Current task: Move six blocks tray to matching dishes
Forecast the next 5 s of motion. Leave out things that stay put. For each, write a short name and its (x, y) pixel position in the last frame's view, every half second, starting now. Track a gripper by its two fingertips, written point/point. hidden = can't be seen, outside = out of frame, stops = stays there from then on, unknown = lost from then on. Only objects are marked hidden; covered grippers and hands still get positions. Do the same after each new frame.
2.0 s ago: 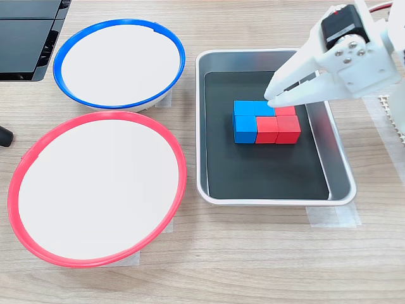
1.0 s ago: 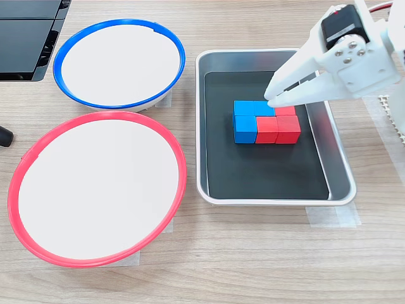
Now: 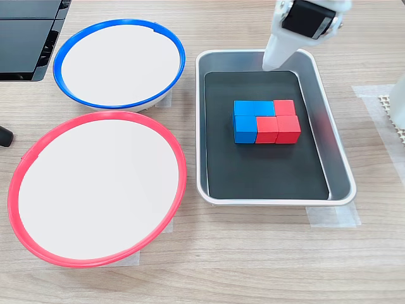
blue block: (244, 113) (244, 113) (244, 113) (244, 113) (244, 113) (237, 104) (220, 82) (156, 41) (127, 71) (121, 77) (121, 77)
blue block: (245, 129) (245, 129) (240, 141) (240, 141) (240, 141) (240, 141) (240, 141) (240, 141) (240, 141) (239, 124) (239, 102)
blue block: (264, 113) (264, 113) (265, 149) stops
red block: (266, 130) (266, 130) (264, 168) stops
gripper: (267, 69)/(267, 69) (253, 92)/(253, 92) (269, 133)/(269, 133) (290, 73)/(290, 73) (244, 97)/(219, 107) (257, 102)/(233, 107) (231, 81)/(221, 83) (158, 44)/(151, 46) (235, 68)/(234, 68) (249, 132)/(218, 144) (252, 132)/(244, 137)

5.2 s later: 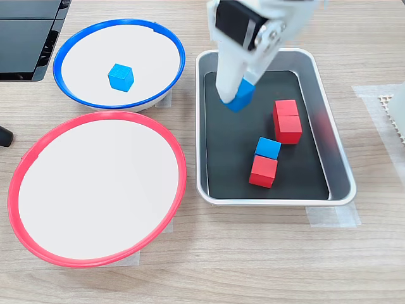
blue block: (121, 77) (118, 76) (110, 72) stops
blue block: (239, 95) (150, 56) (125, 86) stops
blue block: (267, 151) (267, 151) (267, 151) (267, 151) (265, 151) (255, 122) (230, 68) (193, 70) (155, 71) (138, 72) (138, 72)
red block: (263, 172) (263, 172) (263, 172) (263, 172) (263, 172) (263, 172) (263, 172) (263, 172) (263, 172) (245, 160) (213, 137)
gripper: (241, 89)/(233, 94) (149, 54)/(132, 62) (259, 85)/(259, 86) (266, 115)/(300, 128) (246, 146)/(276, 159) (265, 136)/(276, 141) (167, 39)/(167, 48) (161, 47)/(161, 49) (294, 102)/(294, 102) (276, 150)/(271, 165) (266, 161)/(262, 178)

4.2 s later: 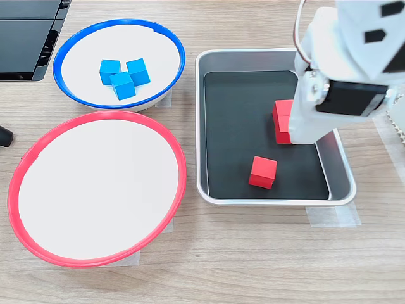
red block: (263, 172) (230, 149) (198, 126) (153, 142) (89, 195) (76, 205) (76, 205) (76, 205) (76, 204) (76, 195) (76, 192)
red block: (284, 113) (284, 113) (284, 113) (284, 113) (284, 113) (284, 113) (285, 114) (254, 114) (143, 125) (116, 162) (106, 177)
gripper: (293, 139)/(293, 139) (268, 156)/(257, 189) (257, 153)/(255, 161) (152, 152)/(140, 152) (173, 119)/(165, 117) (294, 94)/(294, 93) (298, 106)/(269, 107) (269, 108)/(259, 107) (141, 143)/(128, 140) (156, 165)/(149, 164) (310, 112)/(300, 114)

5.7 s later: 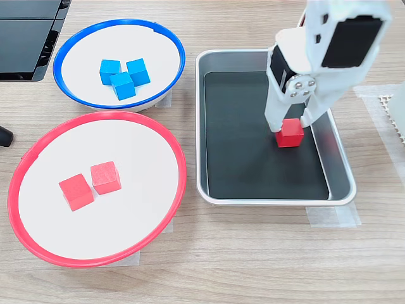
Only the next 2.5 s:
red block: (289, 132) (136, 127) (127, 158) (118, 188) (114, 201) (114, 201)
gripper: (296, 129)/(278, 132) (153, 119)/(140, 115) (127, 142)/(122, 142) (223, 74)/(223, 74) (274, 105)/(274, 105) (274, 105)/(273, 105)

